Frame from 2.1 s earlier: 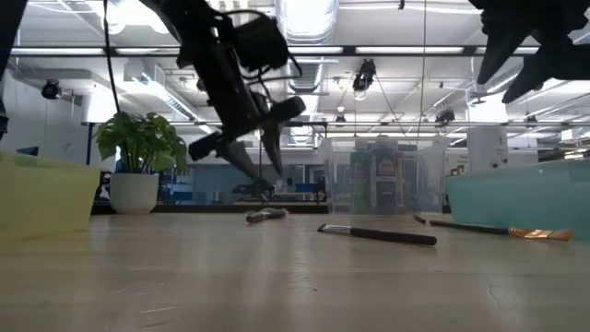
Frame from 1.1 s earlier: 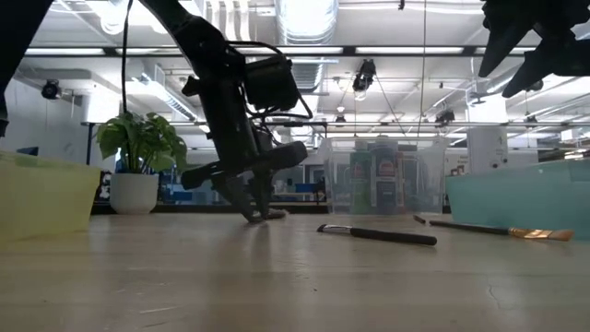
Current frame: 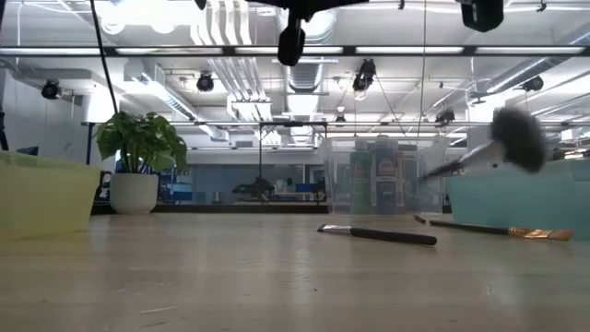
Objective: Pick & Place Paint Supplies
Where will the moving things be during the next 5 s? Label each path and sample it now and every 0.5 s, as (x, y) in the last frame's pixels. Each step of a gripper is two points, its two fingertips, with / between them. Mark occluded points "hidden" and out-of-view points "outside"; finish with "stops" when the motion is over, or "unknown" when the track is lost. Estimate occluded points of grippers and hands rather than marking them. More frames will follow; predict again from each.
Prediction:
large fluffy makeup brush: (487, 153) (455, 186) (423, 218) (417, 225) (417, 225) (417, 225) (410, 211) (405, 176) (410, 74) (396, 12) hidden
robot's left gripper: outside (353, 37)/(353, 35) (360, 115)/(361, 108) (361, 158)/(361, 156) (401, 189)/(407, 191) (382, 228)/(385, 232) (374, 230)/(375, 230) (373, 188)/(375, 187) (390, 76)/(392, 72) outside outside

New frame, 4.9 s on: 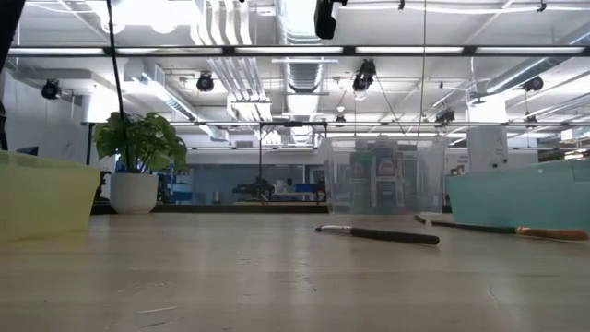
robot's left gripper: outside outside outside (357, 68)/(377, 43) (335, 71)/(359, 41) (335, 72)/(360, 40) (327, 83)/(341, 62) (314, 125)/(312, 124) (322, 197)/(315, 201) (327, 229)/(318, 236) (326, 237)/(325, 237)
robot's right gripper: outside outside outside outside (510, 106)/(513, 108) (571, 178)/(578, 179) (539, 166)/(561, 169) (481, 107)/(501, 118) (461, 73)/(480, 89) stops

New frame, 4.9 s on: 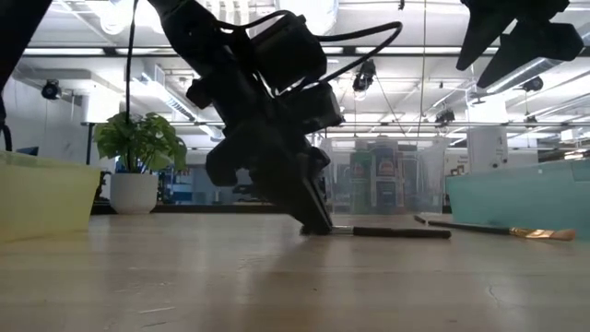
small black brush with silver ferrule: (376, 232) (356, 228) (336, 224) (321, 223) (308, 223) (297, 222) (297, 222) (296, 222) (296, 222) (295, 221) (309, 223)
robot's left gripper: (328, 236)/(325, 237) (330, 205)/(330, 205) (343, 123)/(343, 123) (295, 221)/(302, 223) (285, 227)/(293, 227) (300, 185)/(312, 181) (296, 188)/(311, 184) (302, 216)/(320, 212) (300, 221)/(313, 218) (304, 221)/(313, 219) (334, 214)/(334, 214)
robot's right gripper: (460, 69)/(479, 86) (425, 24)/(436, 50) (419, 24)/(426, 51) (418, 23)/(426, 51) (419, 23)/(427, 51) (419, 23)/(427, 51) (420, 27)/(428, 55) stops

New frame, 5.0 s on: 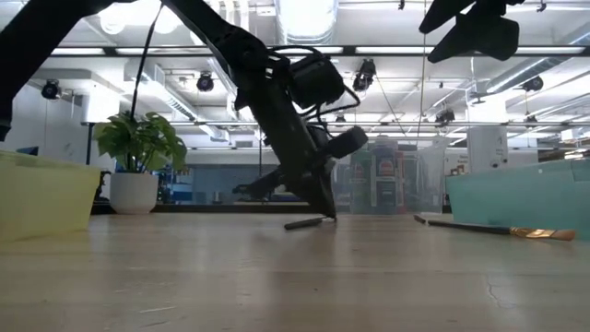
small black brush with silver ferrule: (309, 223) (385, 77) (398, 34) (406, 17) (444, 43) (526, 102) hidden hidden hidden hidden hidden
robot's left gripper: (334, 214)/(334, 214) (392, 62)/(392, 62) outside outside (390, 44)/(396, 30) (348, 98)/(366, 73) (349, 97)/(367, 72) (356, 87)/(364, 75) (317, 122)/(324, 116) (265, 115)/(266, 109) (212, 102)/(215, 91)
robot's right gripper: (422, 31)/(430, 58) (415, 35)/(428, 61) outside/(411, 22) (388, 11)/(393, 22) (400, 19)/(401, 21) (507, 105)/(509, 106) (574, 167)/(585, 171) (557, 124)/(578, 140) (553, 39)/outside (501, 157)/(557, 161) (497, 216)/(551, 208)

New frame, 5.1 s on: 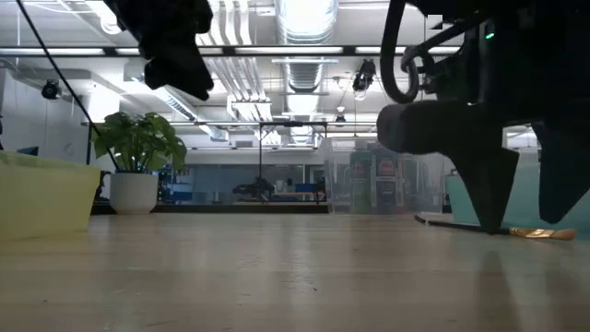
robot's left gripper: (207, 98)/(211, 87) (204, 91)/(209, 78) (201, 86)/(210, 68) (195, 59)/(202, 33) (200, 36)/(203, 5) (190, 24)/outside outside outside (272, 42)/(269, 22) (392, 135)/(388, 136) (463, 178)/(461, 181)
robot's right gripper: (491, 226)/(546, 217) (505, 209)/(560, 194) outside outside (584, 246)/outside (536, 242)/(583, 234) (521, 241)/(524, 240) (421, 85)/(423, 86) outside outside outside

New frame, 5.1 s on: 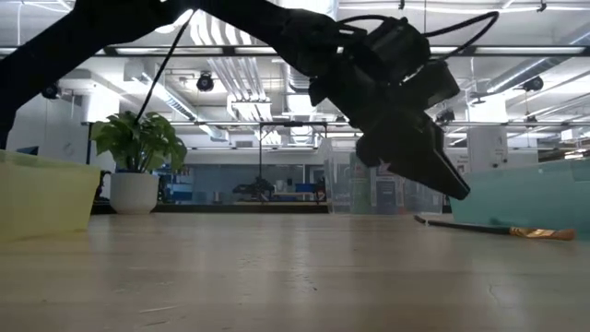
paintbrush with gold ferrule: (501, 231) (501, 231) (501, 231) (495, 231) (480, 231) (465, 231) (450, 232) (435, 233) stops
robot's left gripper: (467, 186)/(464, 190) (477, 185)/(473, 189) (485, 201)/(481, 206) (484, 221)/(481, 225) (454, 230)/(444, 228) (452, 232)/(453, 232) (420, 206)/(420, 206) (448, 84)/(448, 83) (340, 157)/(329, 150) (222, 116)/(209, 108) (229, 60)/(222, 51)
robot's right gripper: outside outside outside outside outside outside outside outside outside outside (507, 71)/(542, 88)

